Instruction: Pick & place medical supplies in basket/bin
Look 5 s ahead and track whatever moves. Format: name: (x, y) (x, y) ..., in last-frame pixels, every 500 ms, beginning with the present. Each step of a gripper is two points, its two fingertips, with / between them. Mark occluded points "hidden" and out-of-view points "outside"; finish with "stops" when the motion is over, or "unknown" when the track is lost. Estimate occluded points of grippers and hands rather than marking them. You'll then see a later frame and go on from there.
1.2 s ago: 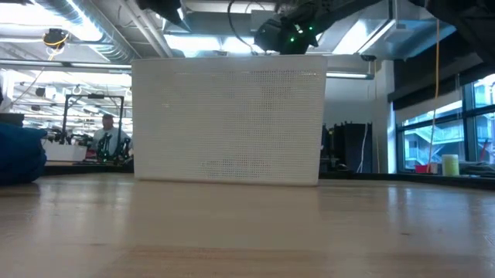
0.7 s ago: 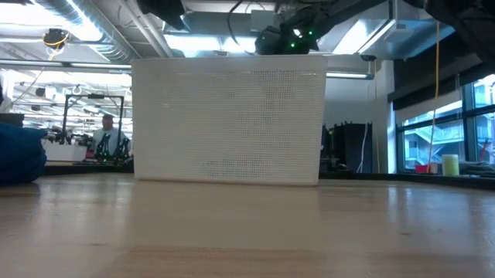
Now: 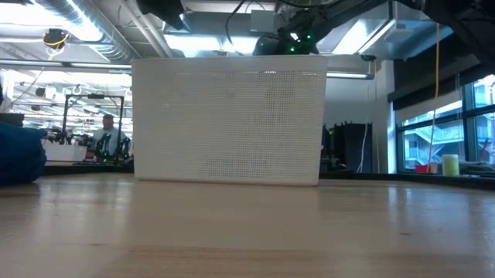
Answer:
robot's left gripper: (180, 30)/(179, 17) (180, 29)/(179, 16) (182, 18)/(182, 9) outside (114, 23)/(121, 14) (102, 55)/(110, 45) (100, 88)/(111, 81) (100, 97)/(110, 91) (100, 97)/(111, 92) (101, 98)/(111, 93) (105, 102)/(113, 96)
robot's right gripper: (271, 128)/(273, 126) (270, 129)/(274, 126) (254, 72)/(263, 74) (281, 16)/(290, 30) (341, 12)/(347, 32) (352, 39)/(357, 61) (359, 61)/(365, 81) (362, 73)/(368, 93) (371, 68)/(379, 87) (381, 64)/(389, 82) (381, 86)/(395, 97)

